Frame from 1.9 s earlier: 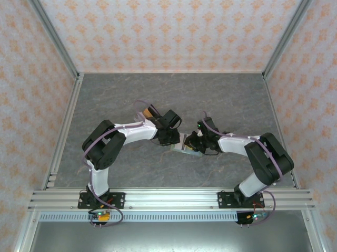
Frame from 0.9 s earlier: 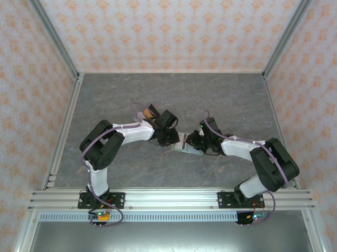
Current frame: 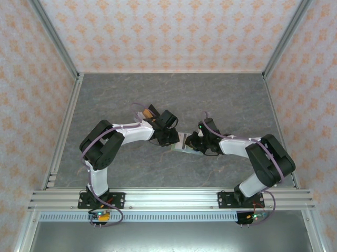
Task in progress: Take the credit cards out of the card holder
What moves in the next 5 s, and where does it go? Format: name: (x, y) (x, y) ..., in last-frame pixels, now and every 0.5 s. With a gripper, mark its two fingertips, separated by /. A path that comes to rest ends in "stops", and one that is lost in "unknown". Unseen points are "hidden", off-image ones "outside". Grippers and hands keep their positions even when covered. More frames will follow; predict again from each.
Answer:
white card with black stripe: (181, 141) (181, 140) (182, 139) (186, 137) (185, 137) (185, 137) (187, 134) (182, 128) (164, 122) (155, 121) (146, 119)
robot's left gripper: (175, 142)/(177, 142) (174, 142)/(176, 141) (174, 141)/(176, 140) (172, 141)/(175, 140) (175, 136)/(178, 135) (178, 139)/(180, 138) (178, 139)/(181, 137) (154, 126)/(166, 120) (114, 135)/(130, 124) (102, 137)/(119, 126) (101, 137)/(118, 126)
robot's right gripper: (185, 143)/(187, 144) (185, 141)/(186, 142) (184, 141)/(185, 141) (192, 138)/(192, 138) (191, 138)/(191, 138) (187, 135)/(189, 136) (188, 136)/(188, 136) (192, 127)/(192, 127) (157, 120)/(157, 120) (146, 116)/(146, 116) (144, 117)/(144, 117)

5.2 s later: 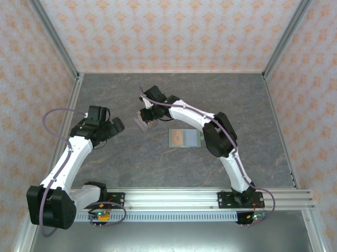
robot's left gripper: (101, 137)/(119, 126) (104, 137)/(121, 127) (111, 139)/(126, 128) (121, 140)/(136, 130) (137, 139)/(152, 130) (152, 141)/(167, 135) (169, 138)/(175, 135) stops
robot's right gripper: (143, 117)/(145, 117) (148, 118)/(155, 117) (173, 130)/(185, 130) (177, 136)/(187, 136) (182, 138)/(191, 138) (185, 138)/(191, 139) (185, 138)/(191, 138) (185, 138)/(190, 138) (185, 137)/(191, 138) (184, 139)/(191, 140) (185, 141)/(190, 141)

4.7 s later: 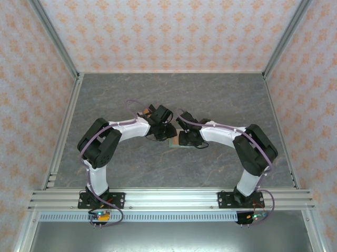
light green card holder: (185, 138) (185, 138) (185, 138) (185, 138) (187, 139) (168, 137) stops
robot's left gripper: (171, 137)/(175, 135) (171, 136)/(175, 135) (172, 137)/(177, 136) (173, 137)/(177, 136) (176, 136)/(177, 136) (173, 132)/(177, 131) (177, 130)/(184, 127) (159, 136)/(165, 134) (164, 136)/(168, 134) (166, 137)/(170, 135) (167, 137)/(171, 135)
robot's right gripper: (183, 142)/(190, 142) (185, 141)/(190, 141) (185, 141)/(190, 141) (185, 141)/(189, 141) (185, 140)/(191, 141) (188, 127)/(195, 128) (190, 125)/(197, 126) (176, 133)/(179, 133) (177, 136)/(179, 137) stops

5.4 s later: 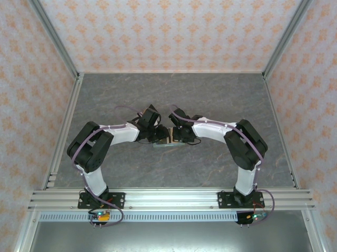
gold card with black stripe: (172, 135) (172, 135) (171, 135) (166, 135) (156, 116) (158, 104) (158, 103) (162, 108) (153, 111) (149, 113) (149, 114)
robot's left gripper: (165, 137)/(168, 136) (168, 138)/(170, 136) (168, 137)/(169, 136) (163, 135)/(163, 135) (153, 116)/(153, 116) (156, 106)/(156, 106) (155, 106)/(155, 106) (139, 120)/(148, 110) (117, 134)/(131, 123) (113, 137)/(128, 126) (115, 139)/(130, 128)
robot's right gripper: (179, 139)/(180, 139) (179, 139)/(180, 139) (179, 139)/(180, 139) (181, 138)/(184, 139) (174, 122)/(183, 126) (160, 105)/(165, 112) (161, 104)/(163, 107) (167, 111)/(167, 111) (156, 115)/(156, 115) (152, 115)/(152, 115) (150, 114)/(152, 114)

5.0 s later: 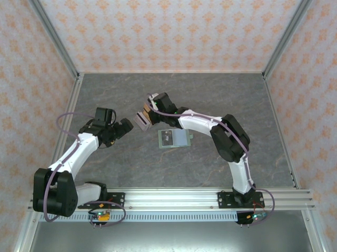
robot's left gripper: (115, 139)/(130, 128) (118, 139)/(132, 128) (125, 136)/(139, 126) (134, 133)/(150, 124) (146, 137)/(162, 130) (159, 141)/(167, 138) (166, 140)/(169, 139) (166, 142)/(168, 141) stops
robot's right gripper: (150, 114)/(152, 114) (153, 111)/(160, 109) (168, 131)/(174, 131) (171, 135)/(176, 136) (175, 138)/(180, 140) (177, 135)/(180, 136) (177, 135)/(179, 136) (177, 137)/(179, 138) (176, 135)/(178, 136) stops

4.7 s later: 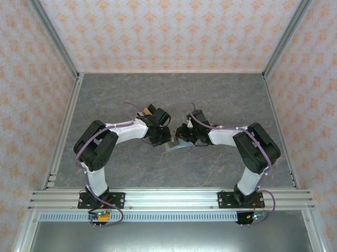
black VIP card: (173, 140) (174, 139) (174, 139) (172, 139) (173, 139) (176, 139) (180, 139) (181, 139) (184, 138) (180, 116) (152, 107)
robot's left gripper: (167, 142)/(168, 141) (166, 142)/(168, 141) (166, 142)/(168, 141) (166, 142)/(168, 142) (166, 143)/(168, 142) (166, 141)/(169, 140) (174, 137)/(176, 137) (174, 141)/(175, 141) (171, 140)/(175, 139) (133, 127)/(148, 123) (113, 135)/(131, 128)
robot's right gripper: (176, 135)/(177, 135) (178, 134)/(178, 134) (179, 133)/(179, 133) (176, 136)/(177, 136) (180, 135)/(180, 135) (187, 136)/(187, 136) (185, 136)/(186, 136) (182, 136)/(185, 137) (187, 136)/(187, 136) (181, 114)/(181, 114) (155, 106)/(155, 106)

